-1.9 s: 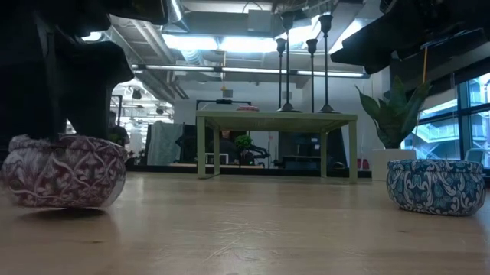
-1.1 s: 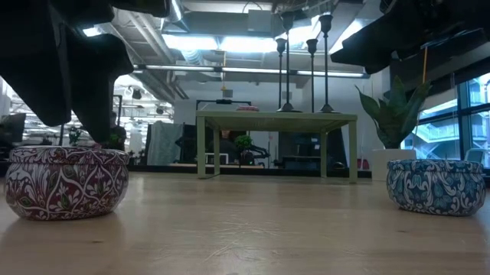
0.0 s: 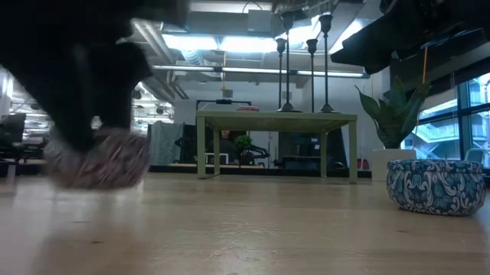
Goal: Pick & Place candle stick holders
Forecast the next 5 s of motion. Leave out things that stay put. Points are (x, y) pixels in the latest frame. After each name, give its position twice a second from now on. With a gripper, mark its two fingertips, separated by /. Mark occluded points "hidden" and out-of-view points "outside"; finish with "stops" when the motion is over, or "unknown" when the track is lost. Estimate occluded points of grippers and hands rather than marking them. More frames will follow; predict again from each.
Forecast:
maroon floral patterned candle tin: (97, 159) (199, 82) (217, 79) (217, 99) (218, 111) (221, 112) stops
robot's left gripper: (124, 148)/(90, 147) (212, 68)/(202, 70) (217, 79)/(214, 79) (217, 96)/(221, 95) (219, 111)/(222, 112) (222, 112)/(226, 110) (222, 112)/(226, 110) (223, 112)/(229, 110) (221, 109)/(226, 111) (232, 83)/(238, 77) (238, 22)/outside
robot's right gripper: (342, 47)/(331, 60) (344, 53)/(333, 65) (345, 55)/(334, 67) (345, 56)/(334, 67) (347, 61)/(335, 71) (347, 61)/(335, 72) (347, 61)/(335, 72) (347, 61)/(335, 72) (347, 61)/(336, 71) (346, 59)/(335, 70) (354, 51)/(340, 70)

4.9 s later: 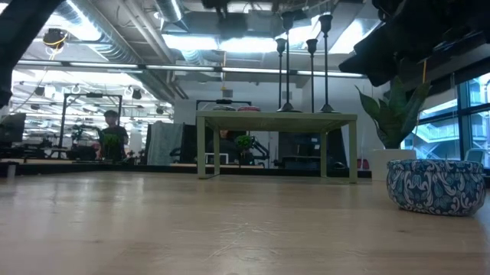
robot's left gripper: (239, 38)/(226, 6) outside outside (169, 39)/(171, 18) (173, 47)/(176, 25) stops
robot's right gripper: (354, 51)/(340, 69) (354, 52)/(340, 71) (390, 51)/(363, 73) (407, 51)/(372, 72) (400, 51)/(364, 70) (353, 33)/(332, 45) (351, 33)/(324, 50) (427, 80)/(362, 112) (475, 132)/(384, 153) (480, 169)/(387, 178) (471, 182)/(396, 187)

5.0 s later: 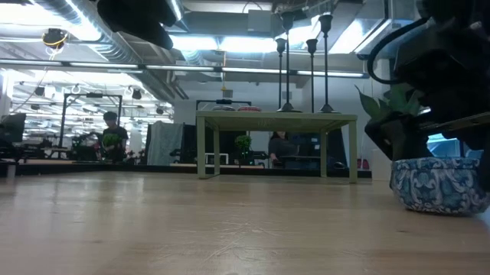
blue floral patterned candle tin: (442, 186) (392, 138) (275, 60) (255, 72) (253, 86) (255, 100) stops
robot's right gripper: (471, 182)/(396, 187) (416, 141)/(361, 148) (255, 48)/(275, 59) (242, 68)/(267, 73) (239, 86)/(264, 90) (242, 95)/(266, 99) (243, 103)/(266, 106) (241, 103)/(267, 107) (240, 99)/(265, 101) (239, 94)/(264, 93) (236, 72)/(260, 68)

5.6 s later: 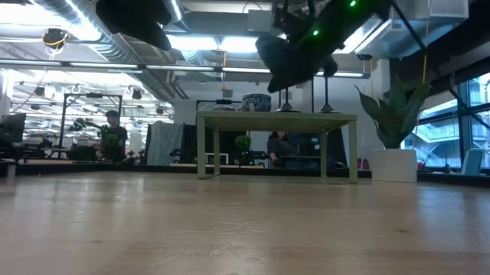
teal patterned candle tin: hidden hidden hidden hidden hidden hidden hidden hidden hidden (166, 93) (205, 87)
robot's left gripper: (170, 48)/(169, 24) (170, 48)/(169, 25) (170, 48)/(169, 25) (167, 50)/(162, 21) (161, 58)/(153, 18) (46, 68)/outside outside outside outside (189, 84)/(174, 82) (212, 90)/(205, 92)
robot's right gripper: (271, 89)/(272, 89) (259, 99)/(259, 99) (255, 95)/(255, 95) (273, 34)/(273, 35) (319, 37)/(319, 37) (322, 43)/(322, 43) (321, 42)/(321, 43) (321, 42)/(321, 43) (321, 42)/(321, 43) (323, 47)/(323, 48) (325, 56)/(325, 57)

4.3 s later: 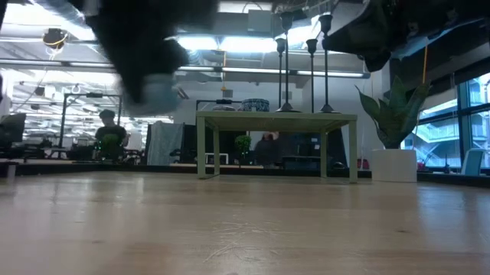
teal patterned candle tin: (150, 95) (189, 89) (213, 92) (215, 102) (217, 104) stops
robot's left gripper: (155, 115)/(131, 107) (206, 82)/(195, 85) (212, 97)/(211, 96) (215, 109)/(216, 109) (216, 110)/(218, 109) (220, 109)/(221, 109) (220, 113)/(221, 113) (222, 100)/(222, 102) (192, 58)/(190, 56) (202, 78)/(205, 78) (204, 96)/(204, 96)
robot's right gripper: (322, 46)/(322, 47) (324, 53)/(324, 53) (325, 56)/(325, 57) stops

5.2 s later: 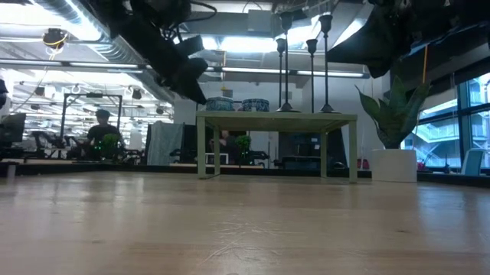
robot's left gripper: (205, 103)/(205, 103) (208, 97)/(208, 97) (191, 21)/(191, 21) (169, 35)/(169, 35) (145, 25)/(145, 25) (140, 27)/(140, 27) (128, 35)/(128, 35) (130, 44)/(130, 44) (132, 54)/(132, 54) stops
robot's right gripper: (326, 58)/(326, 59) (326, 58)/(326, 59) outside outside (401, 22)/(399, 23) (410, 32)/(409, 33) (416, 39)/(414, 39) (415, 38)/(414, 39) (415, 35)/(413, 36) (401, 52)/(400, 53) (391, 63)/(390, 63)

